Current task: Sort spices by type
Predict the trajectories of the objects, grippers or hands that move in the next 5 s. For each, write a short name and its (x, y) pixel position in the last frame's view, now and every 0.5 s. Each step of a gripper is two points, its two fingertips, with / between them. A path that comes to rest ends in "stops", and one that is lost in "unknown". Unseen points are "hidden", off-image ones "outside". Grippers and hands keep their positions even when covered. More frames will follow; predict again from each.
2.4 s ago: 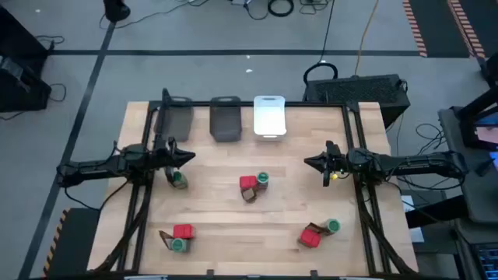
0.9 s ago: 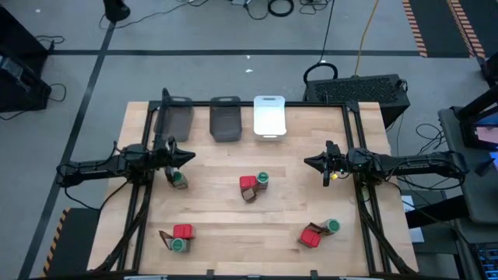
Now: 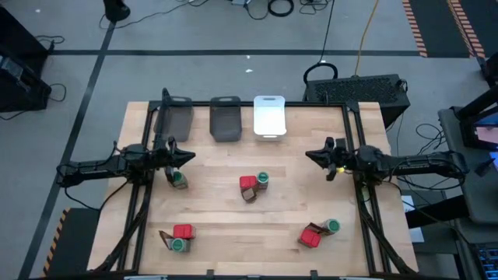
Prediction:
robot's left gripper: (196, 155)/(196, 156) (196, 155)/(196, 156) (195, 157)/(194, 157) (185, 159)/(184, 160) (171, 157)/(171, 158) (167, 161)/(167, 162) (169, 161)/(166, 172) (173, 159)/(166, 171) (173, 159)/(165, 171) (166, 167)/(157, 177) (171, 166)/(163, 176)
robot's right gripper: (305, 153)/(305, 153) (290, 142)/(290, 142) (262, 148)/(262, 148) (245, 167)/(245, 167) (246, 174)/(246, 174) (248, 180)/(248, 180) (248, 181)/(248, 181) (249, 178)/(249, 178) (249, 175)/(249, 175) stops

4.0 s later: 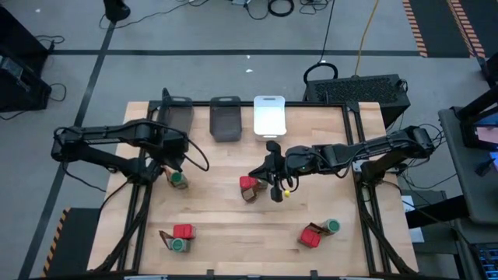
robot's left gripper: (173, 159)/(165, 170) (166, 167)/(157, 177) (170, 166)/(163, 175) (163, 171)/(163, 172) (157, 165)/(157, 165) (162, 156)/(162, 156) (165, 133)/(165, 133) (170, 115)/(170, 115) (172, 100)/(172, 100) (172, 97)/(172, 97) (177, 99)/(177, 99)

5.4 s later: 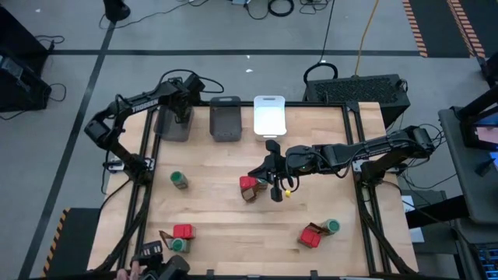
robot's left gripper: (178, 99)/(178, 102) (174, 92)/(177, 102) (188, 113)/(193, 123) (213, 143)/(214, 154) (232, 161)/(233, 172) (245, 179)/(247, 190) (251, 177)/(255, 187) (253, 180)/(257, 190) (251, 183)/(255, 193) (249, 185)/(251, 191) (253, 187)/(253, 187)
robot's right gripper: (249, 174)/(249, 174) (249, 174)/(249, 174) (249, 174)/(249, 174) (250, 173)/(250, 173) (271, 182)/(271, 182) (277, 194)/(277, 194) (282, 198)/(282, 198) (286, 197)/(286, 197) (282, 191)/(282, 191) stops

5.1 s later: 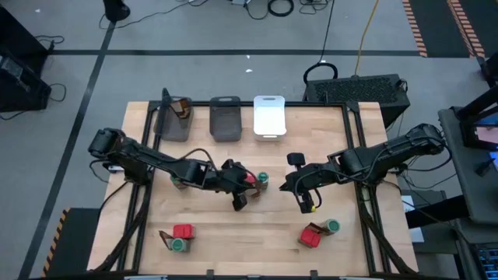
brown spice packet: (254, 187) (237, 166) (202, 136) (180, 120) (179, 116) stops
robot's left gripper: (253, 186)/(253, 186) (235, 163)/(235, 163) (200, 133)/(200, 133) (175, 113)/(175, 113) (173, 108)/(173, 108) (178, 108)/(178, 108) (182, 108)/(182, 108) (182, 112)/(182, 112) (186, 109)/(186, 109) (181, 107)/(183, 109) (176, 113)/(179, 118)
robot's right gripper: (280, 189)/(280, 189) (282, 189)/(282, 189) (286, 182)/(286, 182) (266, 176)/(266, 176) (261, 177)/(261, 177) (262, 178)/(262, 178) (267, 183)/(267, 183) (269, 186)/(269, 186) stops

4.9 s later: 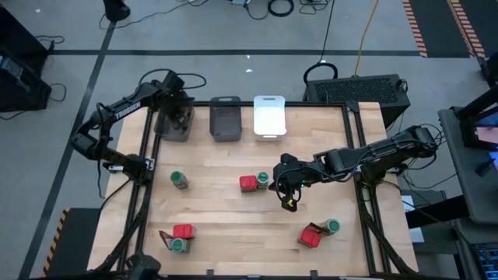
robot's left gripper: (176, 111)/(179, 116) (174, 109)/(178, 113) (175, 108)/(178, 111) (178, 110)/(179, 110) (183, 110)/(183, 110) (183, 108)/(183, 108) (181, 105)/(182, 110) (178, 99)/(180, 107) (182, 96)/(186, 105) (211, 119)/(212, 127) (232, 141)/(232, 150)

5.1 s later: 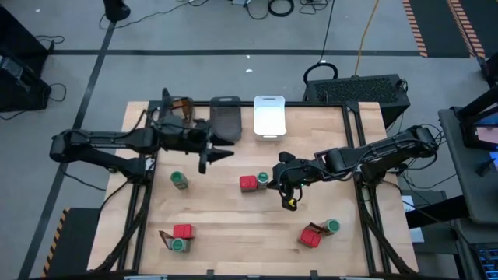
brown spice packet: (317, 229) (317, 229) (317, 229) (317, 229) (317, 229) (317, 229) hidden hidden hidden (303, 226) (287, 214)
robot's left gripper: (236, 144)/(235, 154) (241, 145)/(240, 154) (241, 147)/(240, 156) (251, 178)/(248, 188) (253, 183)/(250, 193) (257, 181)/(254, 192) (265, 183)/(261, 193) stops
robot's right gripper: (267, 187)/(267, 187) (267, 187)/(267, 187) (267, 187)/(267, 187) (265, 187)/(265, 187) (295, 224)/(295, 224) (318, 234)/(318, 230) (320, 233)/(321, 224) (318, 234)/(319, 226) (322, 232)/(323, 230) (308, 223)/(308, 223) (291, 210)/(291, 210)

